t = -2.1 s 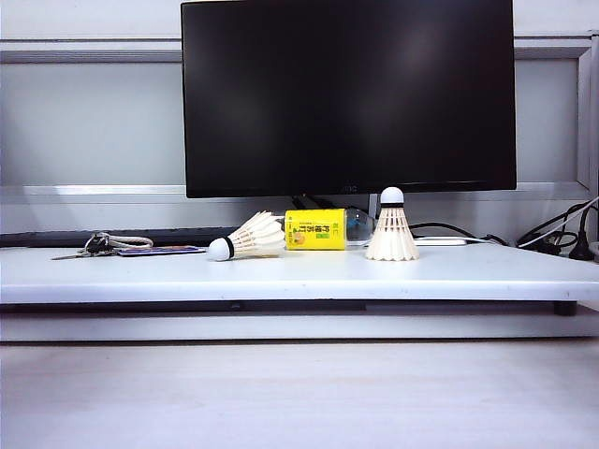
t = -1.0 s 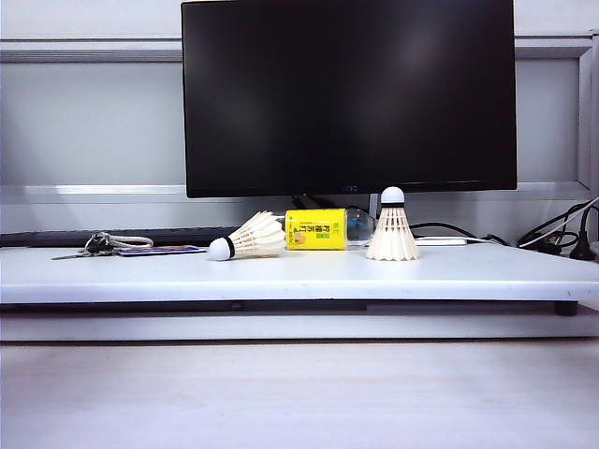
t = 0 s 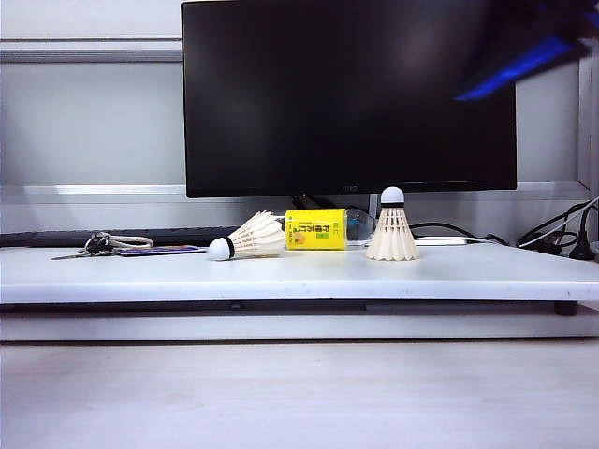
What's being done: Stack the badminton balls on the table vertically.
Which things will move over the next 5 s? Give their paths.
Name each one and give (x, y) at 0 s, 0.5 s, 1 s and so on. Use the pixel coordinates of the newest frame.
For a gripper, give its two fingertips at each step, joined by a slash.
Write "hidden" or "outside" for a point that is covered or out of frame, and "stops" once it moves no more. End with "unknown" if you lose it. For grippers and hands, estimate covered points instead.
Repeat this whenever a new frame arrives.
robot's left gripper: outside outside outside outside/(5, 91) (23, 146)/(42, 130) (91, 152)/(113, 138) (71, 172)/(95, 162) (63, 179)/(87, 171) (61, 183)/(85, 175) (66, 185)/(89, 176) (64, 188)/(87, 179)
robot's right gripper: (449, 90)/(457, 94) (411, 107)/(424, 112) (359, 148)/(369, 152) (295, 162)/(295, 155) (256, 182)/(257, 174) (216, 168)/(221, 158) (201, 154)/(208, 143) (212, 201)/(218, 187) (215, 213)/(220, 198) (207, 250)/(209, 232) (217, 247)/(218, 229)

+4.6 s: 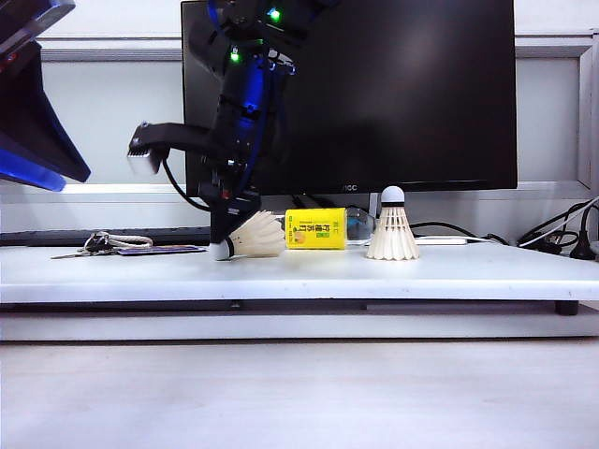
white feather shuttlecock: (249, 238) (250, 238) (253, 237) (259, 237) (261, 233) (263, 191) (278, 130) (271, 174) (286, 245) (329, 244) (300, 243)
robot's left gripper: (64, 188)/(87, 179) (64, 188)/(87, 179) (65, 187)/(88, 178) (66, 185)/(88, 177) (66, 185)/(88, 177) (66, 185)/(88, 177) (66, 185)/(89, 177) (67, 183)/(90, 175) (72, 202)/(95, 194) (75, 228)/(98, 221) (76, 227)/(100, 220)
robot's right gripper: (209, 245)/(211, 227) (221, 254)/(222, 236) (220, 261)/(221, 242) (223, 262)/(225, 247) (226, 261)/(228, 248) (219, 210)/(225, 198) (232, 113)/(246, 115) (262, 46)/(276, 55) (273, 147)/(291, 160) (303, 182)/(328, 191) (306, 197)/(335, 200)

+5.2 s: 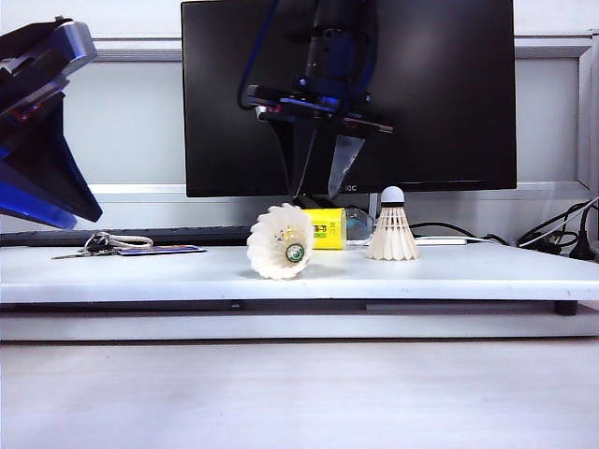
white feather shuttlecock: (281, 242) (277, 242) (275, 242) (275, 242) (274, 242) (272, 242) (273, 242) (278, 243) (279, 242) (279, 240) (286, 211)
robot's left gripper: (76, 227)/(100, 219) (84, 229)/(107, 218) (94, 229)/(116, 215) (93, 232)/(115, 217) (112, 180)/(132, 167) (110, 162)/(130, 149) (109, 163)/(129, 150) (109, 163)/(129, 150) (104, 168)/(124, 156) (101, 171)/(122, 159) (99, 174)/(119, 162)
robot's right gripper: (292, 196)/(332, 200) (261, 183)/(308, 198) (259, 201)/(309, 215) (265, 228)/(317, 239) (261, 229)/(308, 241) (264, 246)/(304, 255) (270, 245)/(306, 254) (276, 256)/(302, 262) (275, 255)/(296, 260) (269, 250)/(289, 255) (272, 210)/(291, 216)

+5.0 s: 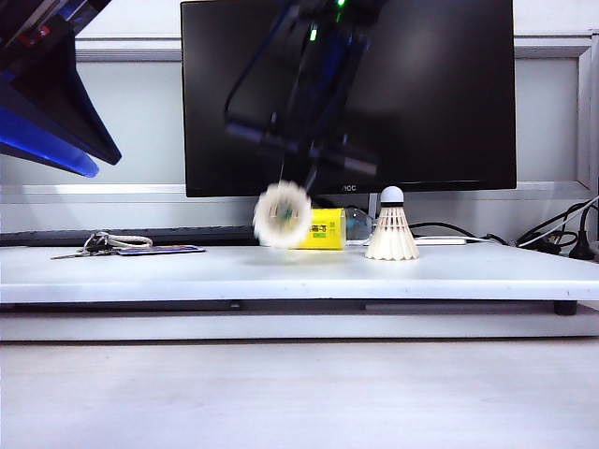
white feather shuttlecock: (283, 215) (327, 156) (367, 137) (381, 105) (411, 46) (396, 52) (398, 97) (395, 143) (393, 176) (396, 196) (395, 195)
robot's left gripper: (99, 174)/(119, 162) (91, 159)/(113, 149) (83, 152)/(105, 143) (77, 141)/(99, 133) (75, 125)/(97, 116) (98, 100)/(117, 86) (102, 92)/(120, 77) (103, 87)/(122, 73) (103, 88)/(121, 73) (103, 88)/(121, 73) (105, 82)/(124, 67)
robot's right gripper: (270, 221)/(289, 226) (317, 144)/(334, 147) (356, 125)/(374, 124) (366, 86)/(384, 86) (395, 16)/(414, 17) (375, 19)/(393, 25) (396, 61)/(412, 67) (378, 117)/(393, 122) (374, 153)/(389, 158) (379, 174)/(394, 178) (378, 168)/(393, 172)

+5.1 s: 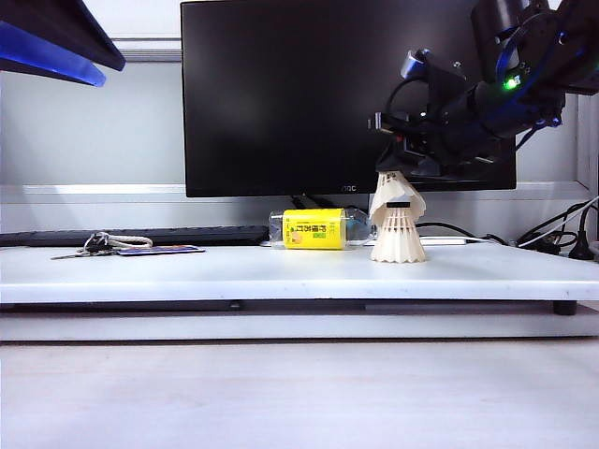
white feather shuttlecock: (395, 195) (396, 188) (397, 183) (397, 179) (398, 175) (394, 191) (384, 204) stops
white feather shuttlecock: (399, 230) (399, 230) (399, 230) (399, 230) (399, 230) (394, 230) (386, 229) stops
robot's left gripper: (105, 82)/(124, 67) (103, 80)/(122, 66) (103, 77)/(122, 64) (103, 76)/(122, 63) (103, 76)/(122, 63) (103, 76)/(122, 63) (103, 76)/(122, 62) (103, 75)/(122, 62) outside outside outside
robot's right gripper: (378, 168)/(393, 172) (378, 161)/(392, 164) (377, 138)/(392, 142) (381, 135)/(396, 139) (382, 147)/(398, 150) (375, 164)/(390, 167) (367, 180)/(389, 184) (362, 142)/(394, 149) outside outside outside

